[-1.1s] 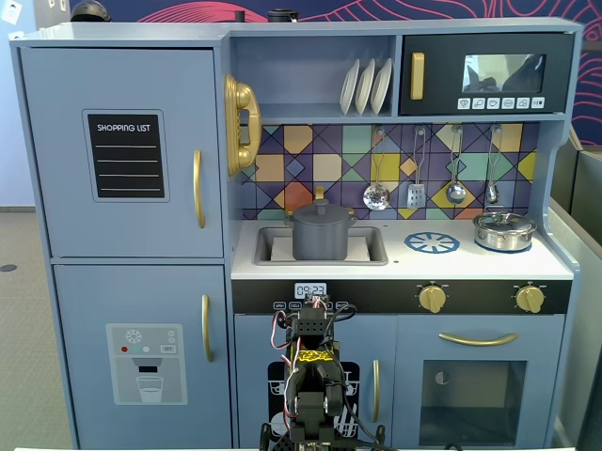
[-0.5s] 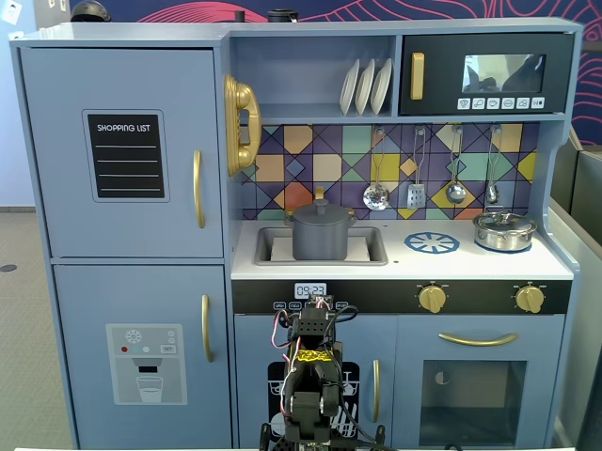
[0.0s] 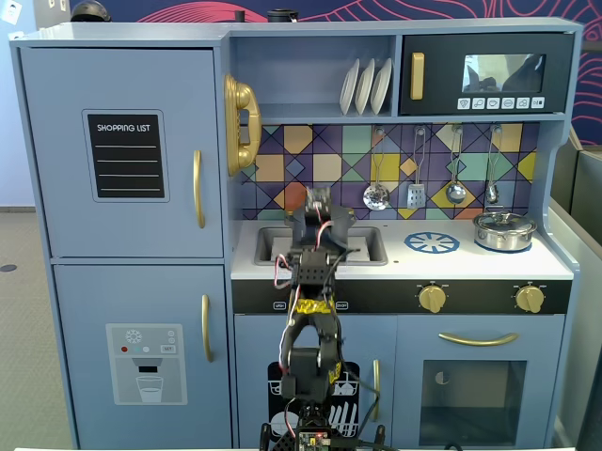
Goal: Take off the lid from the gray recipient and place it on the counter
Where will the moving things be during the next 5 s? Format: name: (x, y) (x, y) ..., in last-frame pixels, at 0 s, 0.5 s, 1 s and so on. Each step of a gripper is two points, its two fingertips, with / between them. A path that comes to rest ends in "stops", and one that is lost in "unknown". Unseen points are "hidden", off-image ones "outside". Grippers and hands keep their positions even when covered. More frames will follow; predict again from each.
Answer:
gray pot lid: (321, 212) (321, 212) (321, 212) (321, 212) (328, 214) (364, 222) (401, 230) (416, 251) (420, 256) stops
black robot gripper: (324, 225)/(315, 225) (335, 211)/(314, 210) (339, 208)/(315, 208) (333, 204)/(314, 204) (334, 205)/(322, 205) (370, 212)/(359, 213) (406, 219)/(395, 221) (420, 239)/(410, 241) (428, 244)/(416, 247) (427, 229)/(403, 232) (352, 279)/(332, 278)

